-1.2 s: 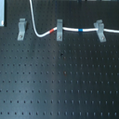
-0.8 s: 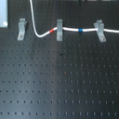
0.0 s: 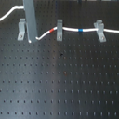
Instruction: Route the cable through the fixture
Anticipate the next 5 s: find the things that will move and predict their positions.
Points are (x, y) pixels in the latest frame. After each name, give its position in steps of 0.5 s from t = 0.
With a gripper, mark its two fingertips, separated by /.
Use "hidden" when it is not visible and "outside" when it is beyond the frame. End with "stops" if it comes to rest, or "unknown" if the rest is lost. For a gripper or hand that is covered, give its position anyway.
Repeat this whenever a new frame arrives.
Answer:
white cable with red and blue tape: (49, 32) (50, 31) (52, 30) (53, 30) (54, 29) (54, 28) (54, 28) (54, 28) stops
robot gripper: (26, 9)/(27, 10) (20, 13)/(21, 14) (16, 20)/(18, 22) (14, 24)/(16, 25) (13, 24)/(14, 25) (11, 25)/(13, 26) (11, 27)/(13, 28) (13, 29)/(15, 29) (13, 30)/(16, 30) (14, 31)/(16, 32) (14, 31)/(16, 32)

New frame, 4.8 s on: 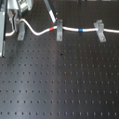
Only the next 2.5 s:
white cable with red and blue tape: (53, 28) (53, 28) (54, 28) (56, 28) stops
robot gripper: (14, 31)/(16, 32) (14, 31)/(16, 32) (13, 32)/(15, 33) (12, 30)/(14, 32) (11, 29)/(13, 30) (11, 29)/(12, 30)

